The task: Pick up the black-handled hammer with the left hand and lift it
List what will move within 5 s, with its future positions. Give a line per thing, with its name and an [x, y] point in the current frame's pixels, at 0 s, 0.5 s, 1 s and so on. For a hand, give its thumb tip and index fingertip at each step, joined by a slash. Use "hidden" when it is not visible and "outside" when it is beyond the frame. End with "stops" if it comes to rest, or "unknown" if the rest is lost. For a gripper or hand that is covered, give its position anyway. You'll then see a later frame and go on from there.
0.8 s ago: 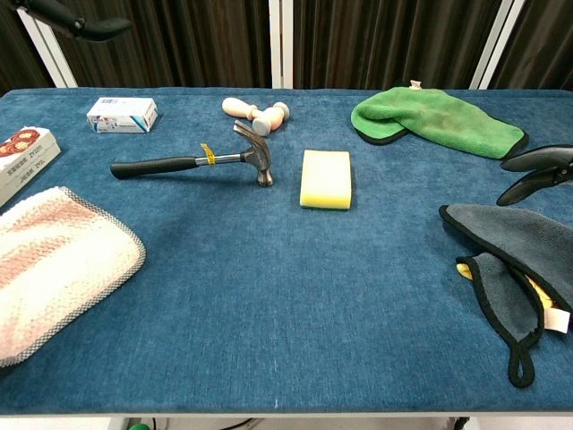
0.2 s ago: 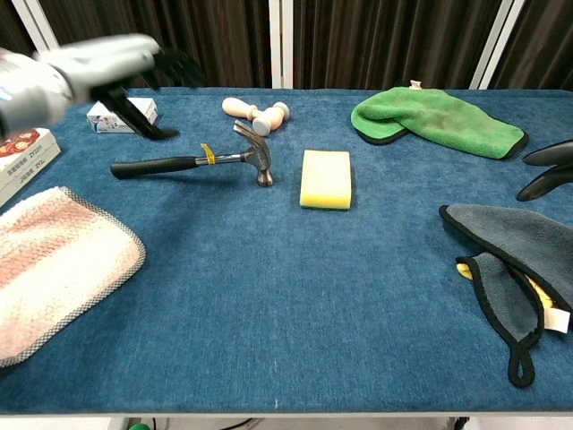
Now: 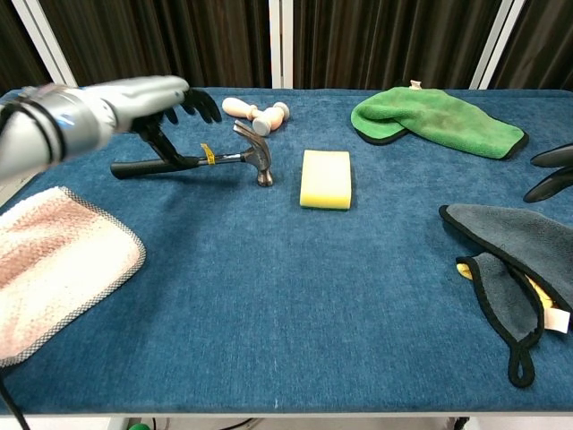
black-handled claw hammer: [198, 161] [198, 161] [198, 161] [196, 160] [195, 149] [200, 111] [248, 115] [271, 145] [260, 133] [258, 121] [218, 117]
left robot hand: [197, 163]/[219, 120] [214, 183]/[233, 159] [217, 176]/[229, 166] [215, 173]/[225, 168] [213, 166]/[222, 161] [217, 132]/[232, 123] [259, 141]/[278, 128] [278, 171]/[296, 161] [267, 160]/[286, 148] [266, 148]/[286, 135] [226, 144]/[246, 132]
right robot hand: [525, 200]/[531, 161] [536, 200]/[543, 161] [538, 198]/[545, 160] [541, 196]/[549, 158] [545, 193]/[553, 156] [544, 193]/[552, 155] [548, 195]/[555, 156] [550, 197]/[557, 159] [550, 195]/[558, 156] [555, 189]/[565, 150] [554, 190]/[563, 151]

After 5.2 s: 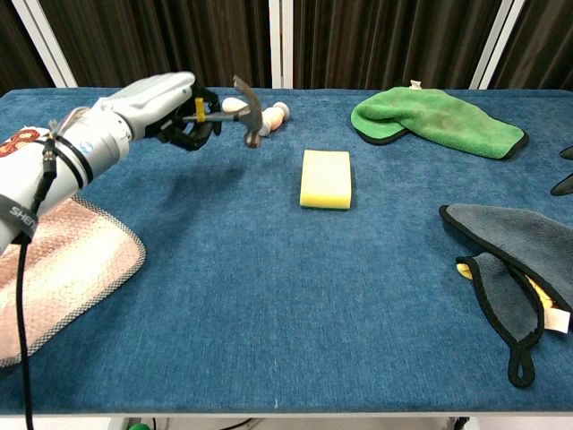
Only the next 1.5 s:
black-handled claw hammer: [190, 118] [178, 143] [170, 165] [168, 164]
left robot hand: [199, 144]/[218, 133] [188, 162]/[210, 139] [186, 160]/[212, 99] outside
right robot hand: [552, 193]/[560, 154] [556, 191]/[565, 152] [562, 186]/[571, 149] outside

